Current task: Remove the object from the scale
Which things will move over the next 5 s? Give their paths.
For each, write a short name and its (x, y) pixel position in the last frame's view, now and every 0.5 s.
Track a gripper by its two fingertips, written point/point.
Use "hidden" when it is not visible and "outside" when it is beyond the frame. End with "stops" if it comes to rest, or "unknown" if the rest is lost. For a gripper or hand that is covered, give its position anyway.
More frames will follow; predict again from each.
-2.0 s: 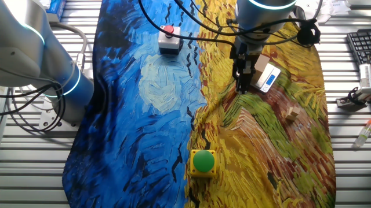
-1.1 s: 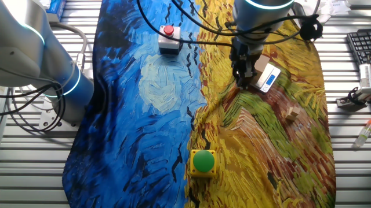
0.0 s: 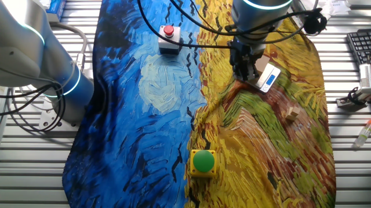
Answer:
gripper: (238, 75)/(238, 75) (246, 69)/(246, 69) (259, 62)/(259, 62) (269, 46)/(269, 46) (273, 42)/(273, 42) (271, 44)/(274, 46) (264, 46)/(279, 55) (258, 46)/(282, 61) (255, 48)/(280, 63) (255, 51)/(276, 64) (251, 51)/(277, 67)

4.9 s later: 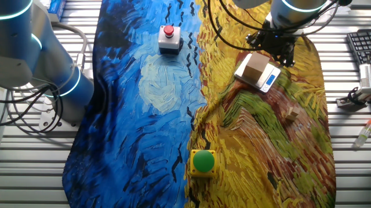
brown cardboard box: (256, 67) (256, 67) (256, 67) (256, 67) (256, 67) (257, 67) (257, 70) (255, 81) (254, 86) (249, 92) (244, 97)
gripper: (251, 50)/(277, 67) (249, 53)/(274, 69) (248, 58)/(267, 71) (249, 58)/(266, 70) (251, 60)/(265, 70) (254, 58)/(267, 69) (252, 63)/(266, 75) (252, 72)/(265, 85) (250, 77)/(263, 91) (244, 81)/(257, 95) (241, 89)/(253, 103)

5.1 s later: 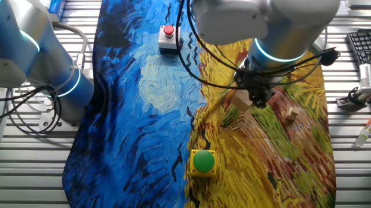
gripper: (240, 90)/(252, 104) (238, 92)/(250, 106) (236, 93)/(248, 107) (236, 93)/(247, 107) (235, 93)/(247, 107) (235, 94)/(247, 107) (234, 92)/(250, 108) (236, 84)/(259, 107) (241, 83)/(258, 103) (246, 73)/(257, 92) (249, 65)/(252, 71)

